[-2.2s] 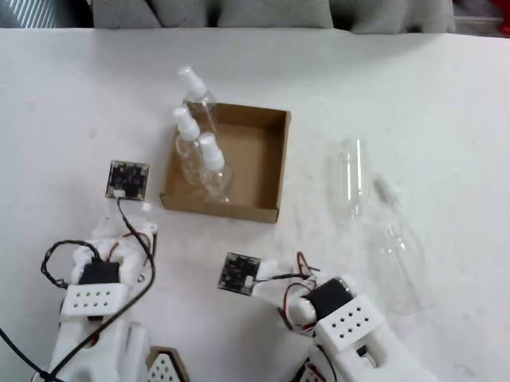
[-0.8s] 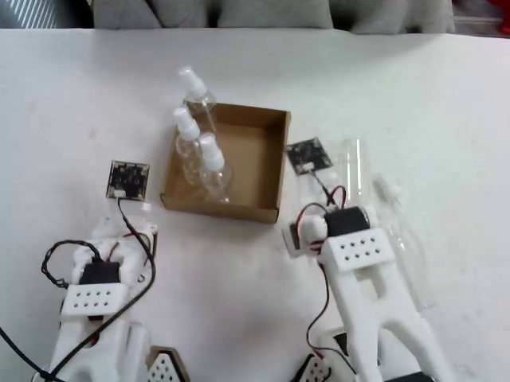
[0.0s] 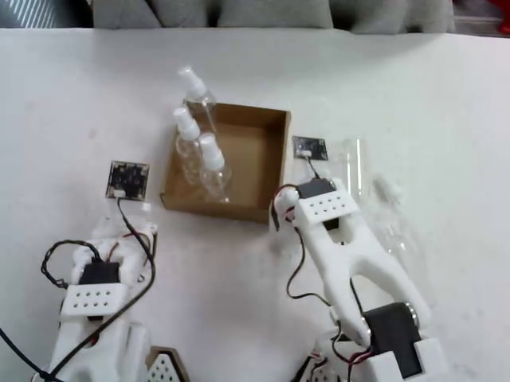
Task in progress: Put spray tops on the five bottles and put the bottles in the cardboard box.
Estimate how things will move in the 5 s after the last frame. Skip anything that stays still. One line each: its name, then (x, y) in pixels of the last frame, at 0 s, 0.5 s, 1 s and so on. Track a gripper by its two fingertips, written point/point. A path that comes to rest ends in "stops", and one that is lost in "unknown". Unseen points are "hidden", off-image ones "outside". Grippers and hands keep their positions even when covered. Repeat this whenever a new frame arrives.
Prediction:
white spray top with tube: hidden hidden (305, 256) (305, 256) (305, 256) (305, 256) (305, 256) (305, 256) (304, 256) (299, 256) (291, 256)
left gripper: (134, 251)/(142, 253) (134, 251)/(142, 253) (159, 241)/(168, 244) (222, 244)/(245, 253) (267, 245)/(300, 257) (276, 242)/(308, 245) (282, 241)/(316, 240) (287, 241)/(324, 240) (289, 242)/(320, 241) (289, 241)/(312, 242) (287, 240)/(304, 244)
right gripper: (293, 244)/(311, 242) (292, 246)/(320, 237) (327, 239)/(353, 235) (353, 239)/(379, 239) (360, 240)/(387, 243) (360, 242)/(387, 244) (359, 242)/(386, 244) (359, 242)/(386, 244) (359, 242)/(386, 245) (359, 243)/(386, 245) (360, 239)/(388, 241)

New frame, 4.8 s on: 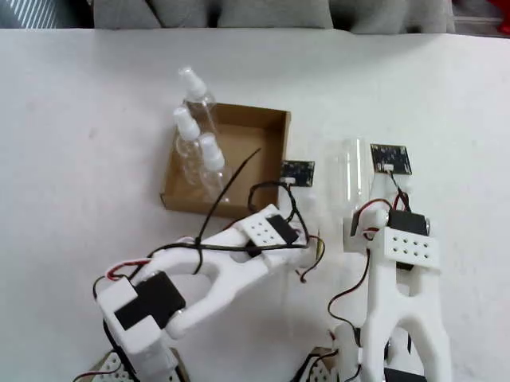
left gripper: (288, 240)/(305, 244) (285, 240)/(302, 246) (279, 248)/(294, 256) (273, 256)/(287, 266) stops
right gripper: (359, 243)/(386, 245) (362, 232)/(392, 236) (351, 197)/(385, 199) (339, 161)/(378, 162) (337, 164)/(369, 166) (368, 141)/(400, 146) (482, 209)/(506, 232) outside outside outside outside

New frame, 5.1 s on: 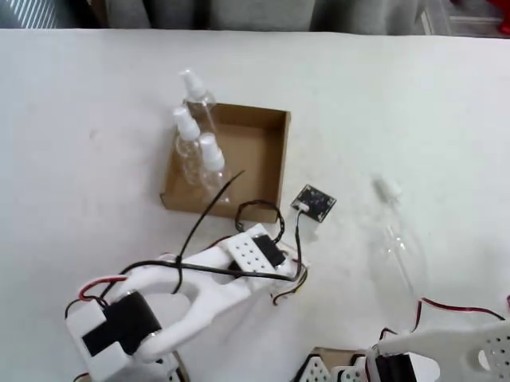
right gripper: outside outside outside (482, 229)/(507, 249) (487, 222)/(508, 244) outside outside (483, 290)/(508, 289) outside (487, 322)/(503, 293) (481, 313)/(499, 286)

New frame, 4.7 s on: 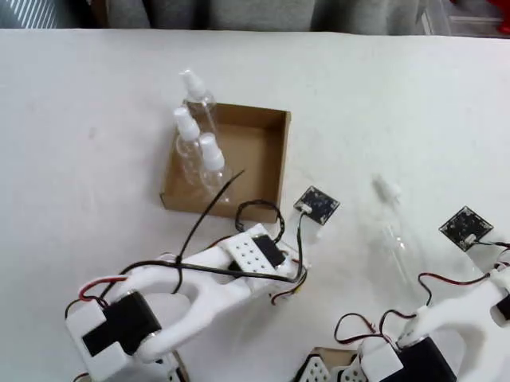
clear plastic bottle: hidden hidden hidden hidden hidden hidden (406, 161) (390, 142) (370, 131) (352, 155) (343, 171)
white spray top with tube: hidden hidden hidden hidden hidden hidden hidden hidden (245, 259) (249, 245) (263, 159)
left gripper: (271, 258)/(285, 267) (271, 258)/(285, 267) (271, 258)/(285, 267) (271, 258)/(285, 267) (271, 258)/(285, 267) (266, 253)/(281, 261) (260, 247)/(277, 255) (250, 240)/(271, 247) (245, 234)/(267, 239) (251, 212)/(275, 217) (254, 134)/(287, 139)
right gripper: (487, 321)/(503, 292) (478, 309)/(497, 283) (474, 299)/(496, 275) (468, 267)/(495, 255) (462, 236)/(494, 235) (433, 193)/(467, 198) (403, 151)/(439, 161) (375, 118)/(415, 131) (350, 106)/(393, 114) (333, 134)/(375, 138) (324, 154)/(365, 158)

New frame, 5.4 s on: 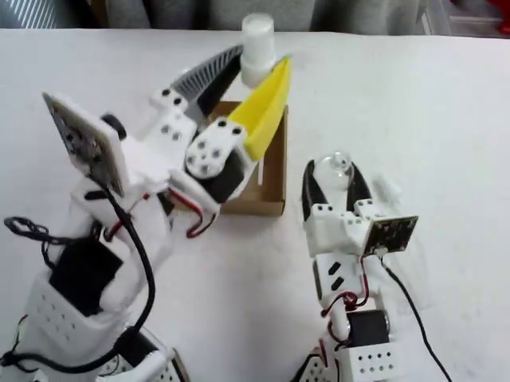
clear plastic bottle: (331, 174) (310, 179) (297, 182) (297, 182) (297, 182) (292, 183) (292, 183) (293, 183) (296, 183) stops
white spray top with tube: (258, 78) (289, 70) (302, 80) (298, 118) (304, 148) (297, 154) (296, 155) (296, 157) (300, 153) (301, 154) (300, 161)
left gripper: (242, 46)/(288, 57) (277, 39)/(319, 48) (291, 50)/(330, 58) (290, 93)/(323, 103) (300, 128)/(328, 140) (290, 135)/(320, 147) (288, 138)/(318, 149) (290, 139)/(318, 152) (294, 134)/(323, 147) (295, 135)/(323, 148) (294, 144)/(320, 158)
right gripper: (312, 160)/(351, 162) (287, 172)/(327, 165) (273, 180)/(312, 167) (273, 180)/(312, 168) (273, 180)/(312, 169) (270, 181)/(309, 171) (270, 181)/(309, 171) (271, 180)/(310, 172) (274, 178)/(313, 171) (276, 178)/(315, 173) (276, 180)/(314, 176)

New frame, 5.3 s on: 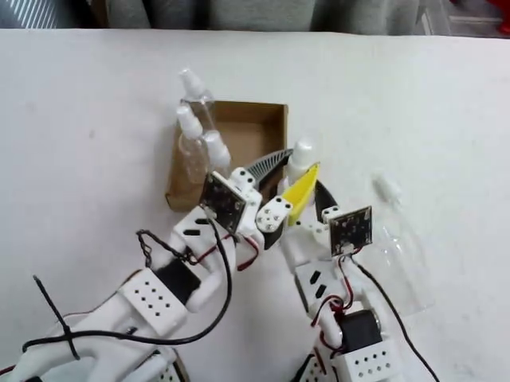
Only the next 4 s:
clear plastic bottle: (297, 187) (301, 188) (304, 189) (306, 189) (306, 189) (308, 187) (307, 168) (295, 158) (277, 141)
white spray top with tube: (300, 165) (305, 167) (311, 169) (314, 170) (314, 170) (314, 169) (322, 162) (313, 154) (290, 129)
left gripper: (292, 150)/(319, 163) (291, 152)/(327, 176) (289, 154)/(335, 189) (284, 156)/(336, 200) (252, 151)/(295, 190) (155, 131)/(161, 133) (142, 180)/(148, 181) (138, 202)/(144, 204) (135, 205)/(141, 206)
right gripper: (277, 181)/(314, 177) (280, 179)/(318, 177) (283, 178)/(323, 176) (284, 177)/(325, 176) (285, 177)/(325, 175) (286, 174)/(327, 171) (286, 154)/(324, 145) (273, 146)/(311, 132) (254, 125)/(298, 119)

